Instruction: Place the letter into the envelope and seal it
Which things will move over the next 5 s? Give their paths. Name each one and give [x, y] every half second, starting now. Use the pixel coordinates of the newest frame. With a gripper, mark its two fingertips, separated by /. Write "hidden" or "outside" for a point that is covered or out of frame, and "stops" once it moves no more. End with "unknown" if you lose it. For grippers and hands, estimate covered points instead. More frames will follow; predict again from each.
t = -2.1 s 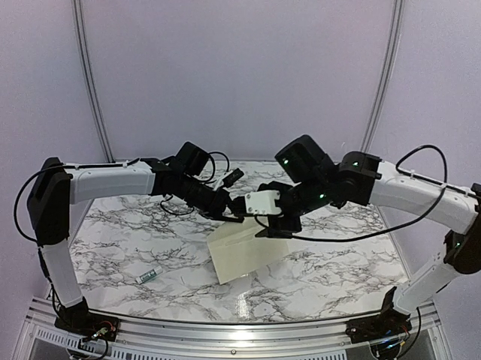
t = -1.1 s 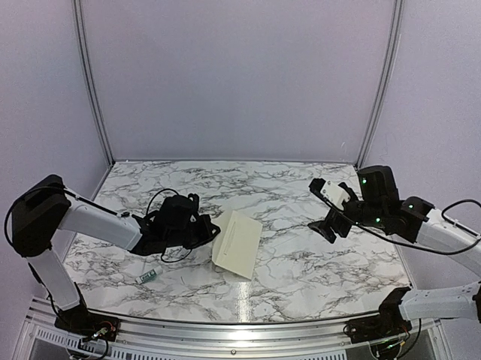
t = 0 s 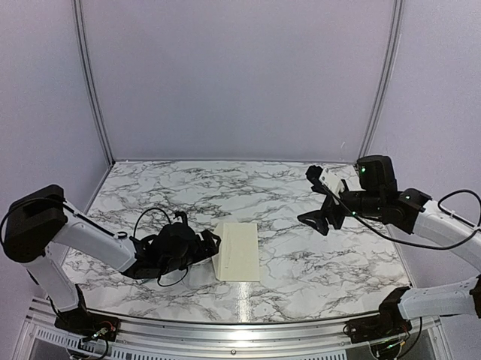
green and white glue stick: hidden [149, 275] [149, 275] [149, 275] [149, 276] [152, 278] hidden hidden [222, 215] [244, 215] [245, 215]
clear glue stick cap: hidden [159, 270] [159, 270] hidden hidden hidden hidden hidden [225, 206] [247, 203] [248, 203]
robot's left gripper: [197, 250]/[219, 239] [169, 196]/[200, 195] [153, 208]/[172, 216] [141, 262]/[157, 274] [139, 272]/[153, 281] [146, 277]/[155, 283] [152, 282]/[156, 286] [176, 240]/[181, 243] [221, 221]/[225, 224] [246, 218]/[248, 221] [247, 217]/[250, 220]
robot's right gripper: [299, 217]/[313, 190] [298, 203]/[312, 177] [290, 201]/[298, 179] [286, 215]/[291, 194] [284, 218]/[288, 197] [282, 221]/[286, 201] [284, 225]/[288, 204] [288, 209]/[293, 190] [274, 187]/[275, 176] [252, 204]/[250, 195] [248, 203]/[248, 201]

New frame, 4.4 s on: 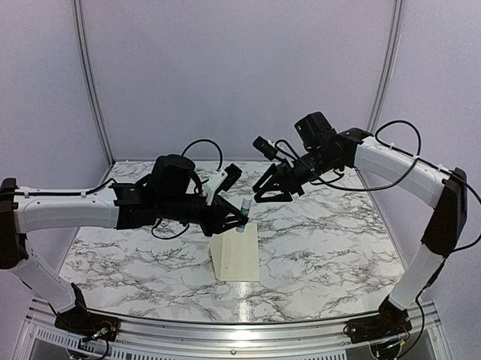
green and white glue stick: [243, 215] [245, 215] [246, 215] [249, 216] [252, 217] [254, 213] [255, 208] [248, 217] [238, 234] [238, 227] [240, 223]
clear glue stick cap: [247, 203] [248, 203] [249, 203] [251, 203] [254, 204] [256, 200] [257, 194] [268, 188] [288, 188] [307, 216] [316, 219]
robot's left gripper: [244, 217]/[246, 221] [247, 217]/[250, 220] [247, 215]/[252, 220] [249, 217]/[253, 222] [253, 222]/[255, 225] [252, 219]/[255, 222] [254, 215]/[257, 219] [250, 226]/[252, 230] [238, 237]/[241, 241] [240, 229]/[243, 232] [242, 225]/[245, 228]
robot's right gripper: [256, 200]/[255, 191] [249, 204]/[248, 200] [248, 203]/[248, 202] [248, 203]/[248, 202] [254, 207]/[253, 205] [252, 202]/[251, 200] [255, 199]/[255, 197] [274, 174]/[273, 172] [287, 192]/[288, 191] [308, 216]/[309, 214] [317, 218]/[319, 217]

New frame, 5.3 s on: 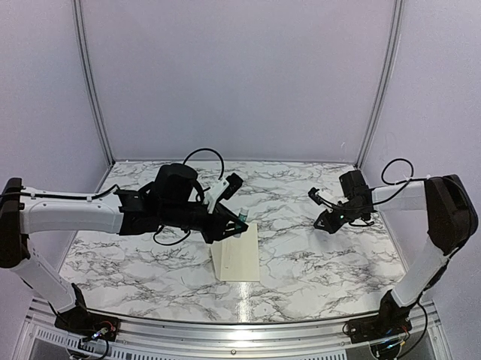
green and white glue stick: [241, 223] [240, 224] [241, 220] [254, 189] [255, 163] [254, 162] [253, 161] [253, 160] [253, 161] [256, 162] [254, 169]
robot's left gripper: [243, 224]/[246, 227] [242, 225]/[245, 229] [242, 224]/[245, 227] [256, 192]/[259, 194] [260, 165]/[263, 166] [260, 162]/[263, 162] [259, 163]/[262, 163] [252, 165]/[258, 166] [252, 162]/[258, 163] [257, 163]/[259, 164] [255, 170]/[257, 171]
robot's right gripper: [316, 225]/[318, 223] [313, 232]/[319, 227] [315, 216]/[323, 210] [310, 180]/[317, 172] [270, 188]/[272, 177] [259, 183]/[262, 174] [258, 179]/[258, 177] [257, 178]/[258, 177] [257, 179]/[258, 177] [261, 181]/[261, 179] [273, 185]/[272, 179]

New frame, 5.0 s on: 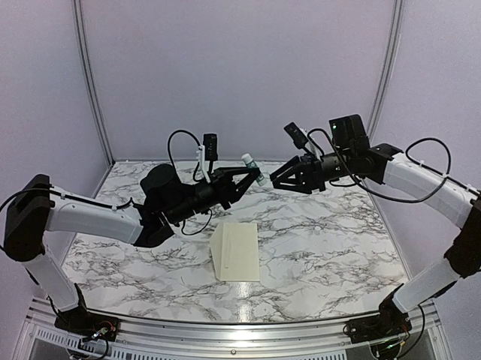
green and white glue stick: [255, 169] [250, 163] [249, 163] [249, 162] [249, 162] [253, 161] [254, 162] [249, 161] [248, 161] [250, 161] [254, 163]
robot's left gripper: [255, 170]/[257, 171] [250, 164]/[253, 164] [250, 163]/[252, 164] [250, 163]/[252, 163] [250, 163]/[252, 163] [254, 161]/[256, 162] [255, 162]/[257, 163] [251, 161]/[253, 162] [250, 161]/[252, 162] [251, 162]/[253, 162] [254, 163]/[256, 164]
robot's right gripper: [273, 185]/[272, 179] [258, 183]/[265, 169] [253, 183]/[257, 175] [252, 182]/[255, 176] [252, 182]/[254, 177] [257, 183]/[257, 180] [267, 183]/[262, 182] [258, 183]/[263, 169] [255, 178]/[256, 175] [256, 179]/[257, 178] [263, 182]/[261, 178]

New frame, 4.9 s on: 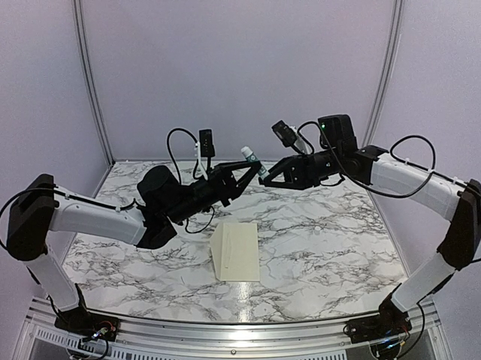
green and white glue stick: [256, 163] [250, 162] [247, 160] [247, 161] [247, 163] [247, 165] [245, 164] [245, 164] [249, 166] [245, 165] [244, 165]
robot's left gripper: [256, 163]/[258, 164] [250, 163]/[252, 163] [249, 162]/[251, 162] [250, 161]/[252, 161] [255, 166]/[257, 167] [247, 165]/[249, 165] stops
robot's right gripper: [265, 182]/[262, 181] [256, 184]/[261, 172] [253, 179]/[255, 172] [255, 179]/[255, 177] [264, 184]/[260, 184] [253, 195]/[256, 183] [251, 184]/[254, 174] [253, 181]/[254, 179] [260, 183]/[258, 183] [264, 177]/[266, 170] [251, 182]/[254, 173]

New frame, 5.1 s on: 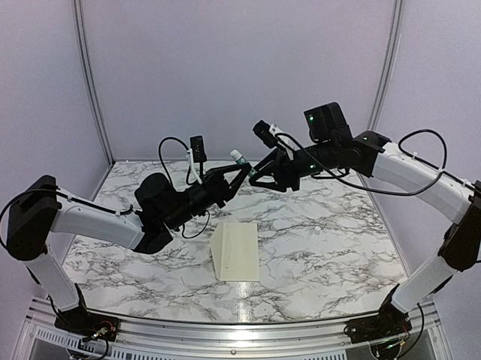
green and white glue stick: [244, 165] [244, 166] [254, 178] [248, 203] [245, 212] [243, 215] [243, 215] hidden [262, 217] [263, 213] [264, 207]
robot's left gripper: [246, 166]/[248, 166] [244, 169]/[250, 170] [213, 169]/[226, 179] [228, 188]/[232, 209] [242, 202]/[237, 218] [239, 206]/[235, 214] [239, 209]/[238, 215] [251, 226]/[254, 233] [255, 228]/[258, 232] [259, 222]/[262, 226] [260, 218]/[263, 222]
robot's right gripper: [250, 182]/[253, 173] [251, 180]/[252, 178] [261, 195]/[262, 194] [254, 217]/[255, 216] [252, 226]/[252, 224] [252, 229]/[252, 228] [256, 226]/[256, 218] [284, 193]/[281, 179] [272, 217]/[266, 200] [264, 219]/[260, 208] [263, 217]/[259, 211]

